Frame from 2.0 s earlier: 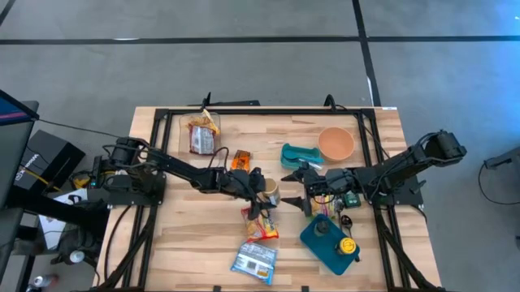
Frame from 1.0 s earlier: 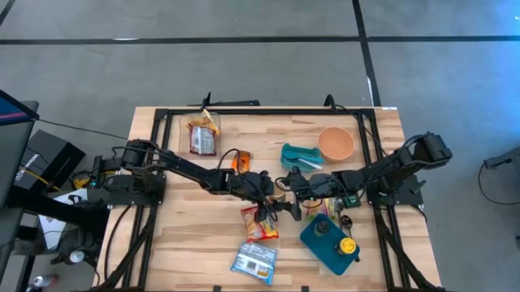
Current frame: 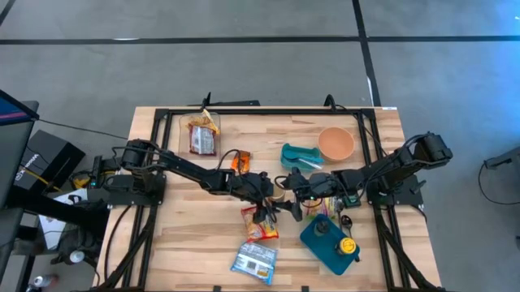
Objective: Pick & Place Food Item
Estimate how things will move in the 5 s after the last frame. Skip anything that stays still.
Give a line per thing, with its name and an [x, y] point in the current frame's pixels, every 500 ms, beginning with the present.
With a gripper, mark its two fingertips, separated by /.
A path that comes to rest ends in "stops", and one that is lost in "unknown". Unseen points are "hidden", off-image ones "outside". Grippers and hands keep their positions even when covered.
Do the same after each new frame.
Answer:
brown paper cup: [275, 192] [275, 192] [275, 192] [275, 193] [276, 193] [276, 193] [288, 205] [301, 218] [313, 231] [316, 235] [317, 236]
robot's right gripper: [272, 205]/[273, 189] [272, 204]/[273, 190] [272, 204]/[273, 190] [273, 204]/[273, 190] [273, 204]/[274, 191] [273, 204]/[274, 191] [280, 203]/[281, 189] [297, 218]/[296, 202] [311, 240]/[308, 222] [317, 246]/[315, 229] [316, 247]/[315, 231]

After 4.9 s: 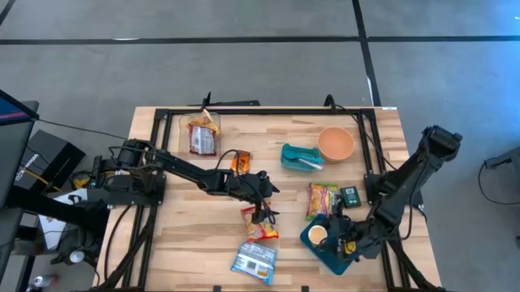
brown paper cup: [318, 236] [318, 238] [318, 240] [318, 241] [319, 242] [321, 244] stops
robot's right gripper: [317, 247]/[315, 231] [316, 250]/[315, 233] [317, 250]/[316, 234] [317, 251]/[316, 234] [318, 251]/[315, 233] [317, 252]/[314, 235] [324, 257]/[320, 239] stops

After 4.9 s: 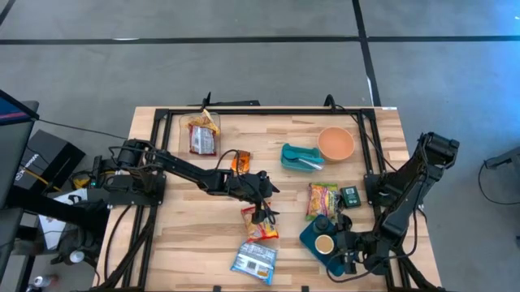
robot's right gripper: [324, 255]/[322, 238] [324, 256]/[322, 237] [324, 257]/[322, 238] [323, 257]/[322, 238] [323, 258]/[321, 237] [324, 258]/[322, 234] [327, 254]/[325, 230] [326, 242]/[326, 218] [321, 214]/[326, 192] [311, 194]/[319, 177] [320, 176]/[330, 168]

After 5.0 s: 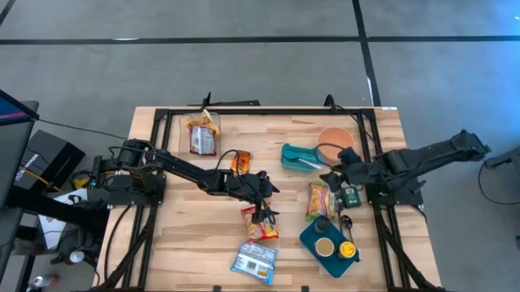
robot's right gripper: [320, 176]/[330, 168] [335, 184]/[348, 182] [338, 189]/[353, 188] [342, 197]/[356, 195] [342, 197]/[356, 195] [346, 197]/[354, 195] [350, 197]/[352, 196] [346, 199]/[346, 199] [340, 196]/[340, 196] [343, 192]/[343, 192] [340, 193]/[345, 192]

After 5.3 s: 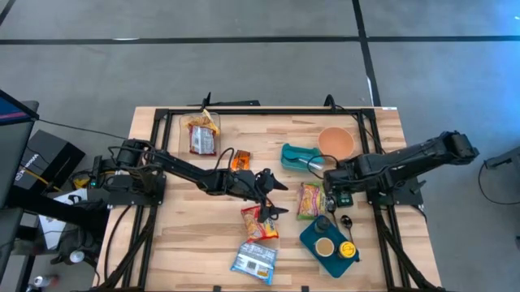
robot's right gripper: [337, 191]/[349, 190] [336, 193]/[351, 189] [337, 192]/[352, 189] [334, 192]/[350, 190] [325, 189]/[339, 187] [326, 185]/[340, 182] [331, 186]/[346, 182] stops

